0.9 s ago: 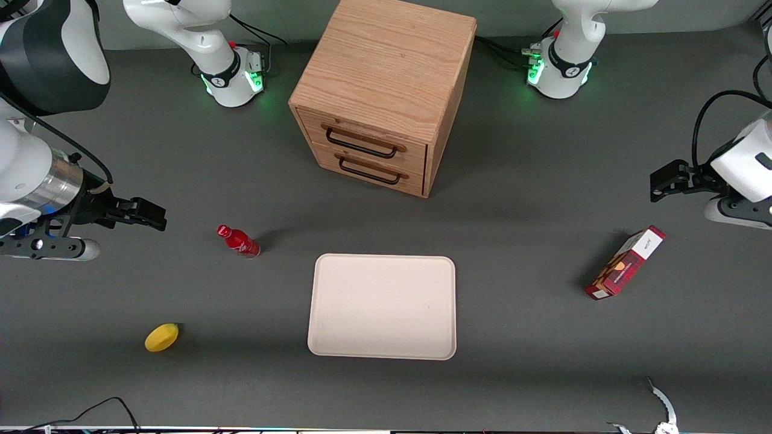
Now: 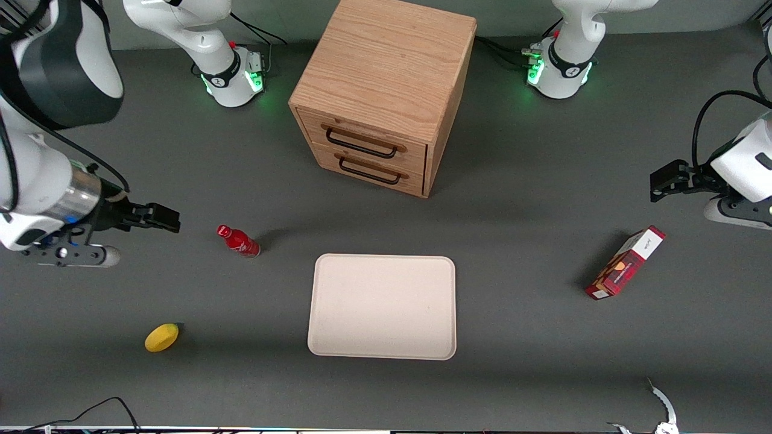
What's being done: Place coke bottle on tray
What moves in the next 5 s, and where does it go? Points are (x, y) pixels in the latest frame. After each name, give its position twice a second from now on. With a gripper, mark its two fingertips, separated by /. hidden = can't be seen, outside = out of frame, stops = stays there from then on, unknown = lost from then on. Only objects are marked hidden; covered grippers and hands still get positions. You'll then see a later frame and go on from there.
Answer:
red coke bottle: (240, 242) (240, 242) (240, 242) (240, 242) (240, 242) (240, 242) (237, 245) (205, 238) (186, 234) (250, 268) (302, 295)
gripper: (132, 226)/(177, 228) (167, 248)/(207, 249) (203, 243)/(239, 242) (209, 237)/(243, 235) (209, 232)/(241, 229) (221, 232)/(235, 231) (220, 233)/(232, 232) (184, 227)/(198, 226) (154, 218)/(170, 217) (226, 257)/(240, 255) (284, 285)/(298, 283)

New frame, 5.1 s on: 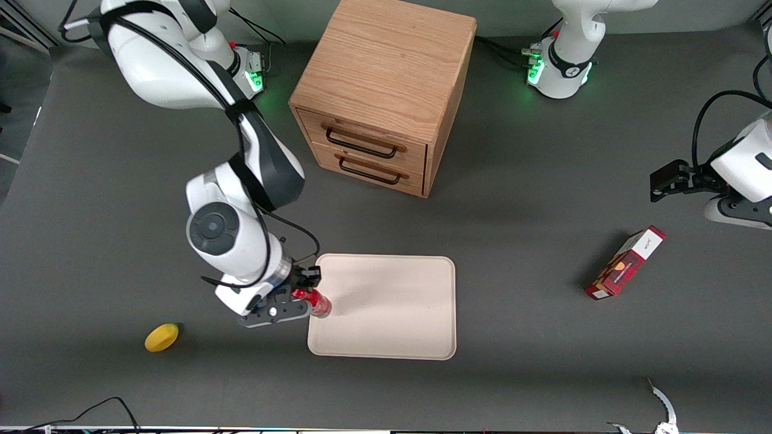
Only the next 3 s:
red coke bottle: (315, 301) (323, 314) (324, 319) stops
gripper: (296, 292)/(309, 289) (307, 304)/(319, 301) (306, 308)/(321, 305) (293, 310)/(330, 303) (249, 302)/(289, 299) (157, 249)/(201, 245) (112, 224)/(157, 223)

